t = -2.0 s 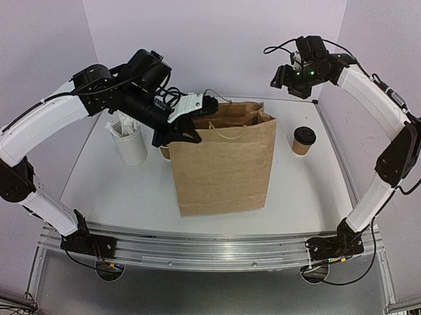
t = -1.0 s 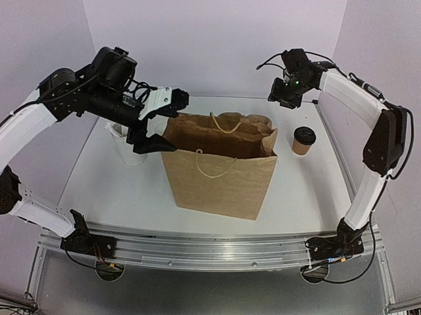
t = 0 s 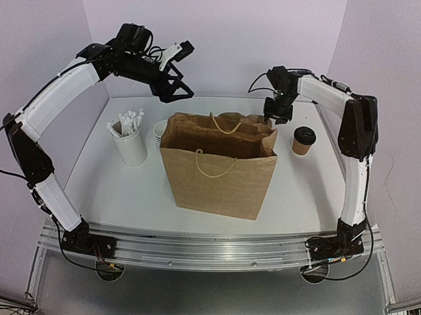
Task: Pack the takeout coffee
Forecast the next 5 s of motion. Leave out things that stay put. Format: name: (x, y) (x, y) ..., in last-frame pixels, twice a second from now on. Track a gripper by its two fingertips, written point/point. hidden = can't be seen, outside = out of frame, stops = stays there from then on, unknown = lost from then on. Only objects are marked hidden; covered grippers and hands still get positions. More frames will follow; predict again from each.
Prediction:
brown paper bag: (218, 164) (218, 164) (218, 164) (213, 164) (197, 163) (188, 159) (182, 159) stops
left gripper: (193, 96)/(190, 91) (203, 99)/(201, 93) (192, 103)/(193, 88) (192, 124)/(194, 110) (178, 122)/(179, 117) (165, 120)/(166, 117) stops
right gripper: (265, 120)/(279, 124) (257, 114)/(272, 119) (252, 112)/(268, 116) (250, 113)/(266, 118) (248, 114)/(265, 119) (243, 118)/(259, 123) (237, 119)/(254, 123) (238, 121)/(253, 124) (240, 122)/(253, 124) (241, 121)/(253, 123) (240, 119)/(254, 121)

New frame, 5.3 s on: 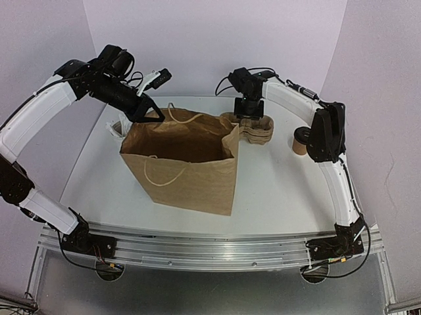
brown paper bag: (184, 159) (184, 159) (184, 159) (184, 159) (184, 159) (184, 159) (184, 159) (185, 158) (186, 157) (187, 155) (194, 152)
brown pulp cup carrier: (247, 123) (247, 123) (247, 122) (247, 120) (247, 118) (247, 117) (247, 119) (247, 119) (249, 112) (247, 79) (227, 58)
right gripper: (239, 118)/(255, 119) (239, 118)/(255, 119) (240, 120)/(254, 122) (241, 118)/(253, 120) (241, 116)/(253, 117) (242, 115)/(253, 117) (242, 116)/(253, 118) (242, 116)/(253, 118) (244, 108)/(254, 110) (249, 72)/(254, 75) (235, 49)/(238, 53)

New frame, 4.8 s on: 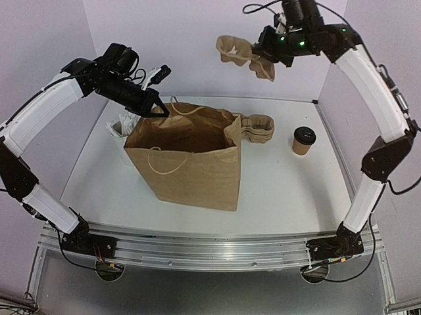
brown paper bag: (188, 155) (203, 148) (202, 152) (198, 152) (200, 152) (204, 155) (209, 154) (206, 154) stops
brown pulp cup carrier: (246, 58) (199, 58) (185, 99) (194, 127) (191, 139) hidden hidden hidden hidden hidden hidden
left gripper: (168, 116)/(168, 113) (170, 114)/(170, 110) (171, 114)/(172, 111) (171, 116)/(173, 111) (176, 116)/(177, 112) (179, 115)/(179, 112) (180, 115)/(181, 112) (180, 116)/(181, 113) (181, 118)/(182, 114) (182, 120)/(182, 116) (181, 121)/(182, 118)
right gripper: (251, 49)/(255, 52) (210, 51)/(213, 54) (196, 91)/(199, 94) (206, 121)/(211, 124) (195, 140)/(201, 143) (197, 158)/(202, 160) (199, 165)/(204, 167) (198, 167)/(203, 169) (197, 171)/(203, 173) (197, 174)/(203, 175) (197, 175)/(203, 177)

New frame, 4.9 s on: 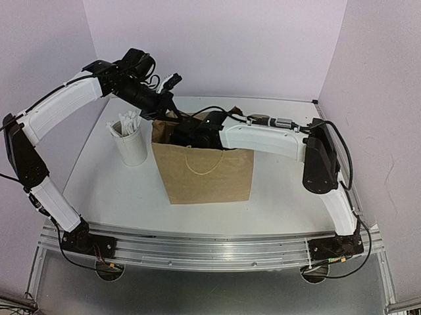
right gripper: (197, 175)/(203, 177) (196, 176)/(204, 178) (193, 175)/(207, 178) (191, 168)/(210, 172) (192, 152)/(213, 156) (193, 129)/(210, 135) (194, 106)/(207, 114) (208, 84)/(224, 95) (272, 97)/(294, 107) (305, 114)/(330, 123) (296, 127)/(318, 134)

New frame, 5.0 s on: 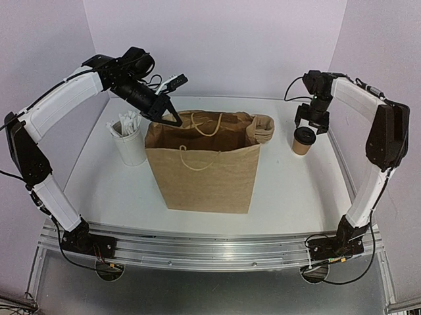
coffee cup with black lid: (303, 141) (303, 141) (303, 141) (303, 141) (304, 142) (302, 132) (272, 90) (234, 78) (198, 110) (196, 139) hidden
right gripper: (296, 127)/(318, 134) (297, 126)/(319, 133) (296, 127)/(317, 133) (296, 129)/(316, 134) (297, 129)/(316, 135) (297, 118)/(315, 124) (273, 73)/(287, 86) (236, 58)/(253, 73) (197, 90)/(217, 101) (185, 127)/(205, 132) (189, 140)/(210, 145)

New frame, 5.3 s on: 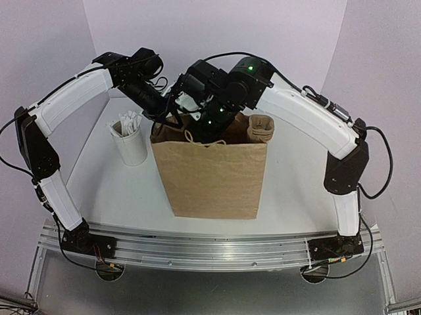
brown paper bag: (210, 165) (215, 172) (214, 174) (213, 176) (214, 175) (212, 177) (212, 177) (215, 174) (218, 169) (222, 165) (226, 163)
left gripper: (181, 127)/(182, 124) (186, 129)/(187, 126) (188, 130)/(189, 127) (188, 133)/(189, 129) (187, 135)/(189, 131) (187, 135)/(189, 132) (188, 135)/(189, 132) (189, 132)/(191, 129) (191, 126)/(192, 122) (189, 123)/(190, 119) (186, 128)/(188, 123)
right gripper: (192, 149)/(212, 154) (194, 168)/(215, 173) (194, 174)/(215, 179) (194, 177)/(215, 182) (197, 180)/(218, 185) (197, 184)/(220, 189) (196, 183)/(222, 189) (191, 178)/(216, 186) (185, 169)/(209, 178) (182, 151)/(203, 161) (178, 136)/(197, 148)

